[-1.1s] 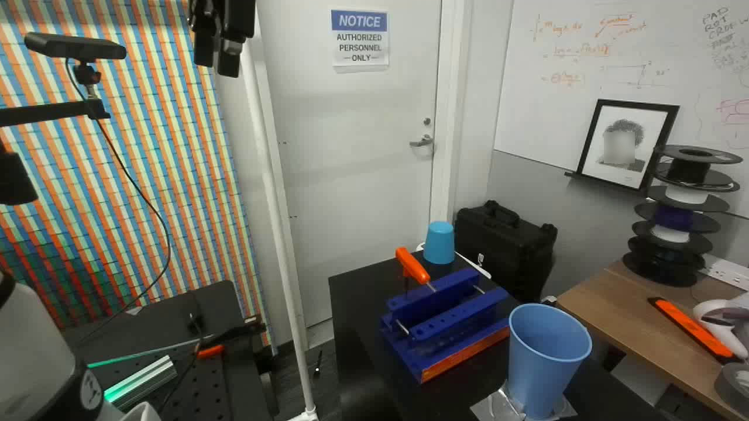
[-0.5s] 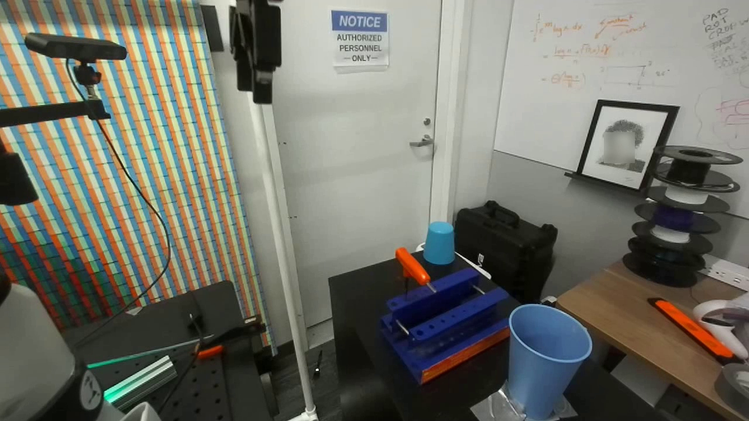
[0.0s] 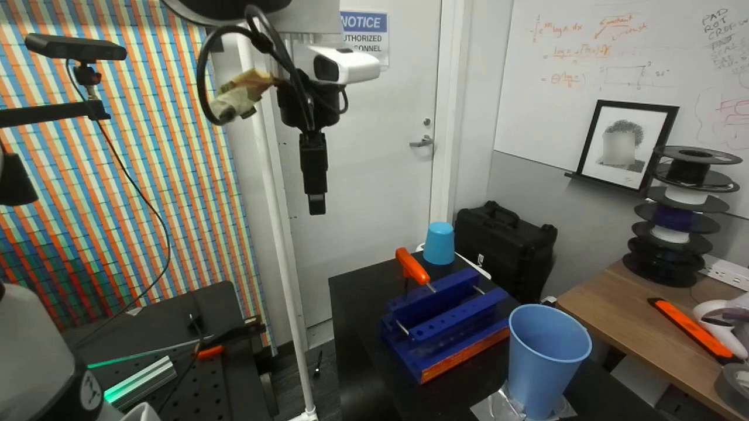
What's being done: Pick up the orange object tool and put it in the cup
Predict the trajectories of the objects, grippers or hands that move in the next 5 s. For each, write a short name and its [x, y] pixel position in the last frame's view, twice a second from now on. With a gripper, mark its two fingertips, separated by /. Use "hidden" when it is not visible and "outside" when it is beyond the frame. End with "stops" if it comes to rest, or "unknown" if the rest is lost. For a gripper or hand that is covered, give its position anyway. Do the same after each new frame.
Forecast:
orange T-handle hex key: [412, 270] [412, 270] [417, 268] [418, 268] [418, 268] [412, 259] [401, 244] [387, 224] [355, 179] [417, 143] [525, 146]
blue and orange tool rack: [446, 324] [446, 324] [446, 324] [446, 324] [446, 324] [441, 320] [433, 314] [426, 309] stops
gripper: [317, 211]/[314, 184] [386, 230]/[388, 194] [399, 262]/[408, 222] [374, 276]/[385, 238] [382, 281]/[395, 241] [402, 288]/[413, 256] [399, 277]/[402, 268] [375, 237]/[376, 230] [343, 199]/[343, 192] [408, 173]/[404, 166] [517, 175]/[509, 168]

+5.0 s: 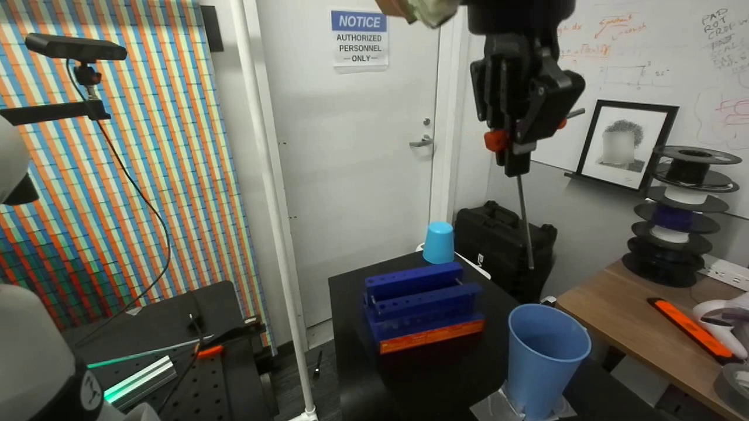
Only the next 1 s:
orange T-handle hex key: [525, 146] [538, 232] [573, 313]
gripper: [517, 175]/[509, 168] [531, 254]/[523, 245] [545, 306]/[529, 282]

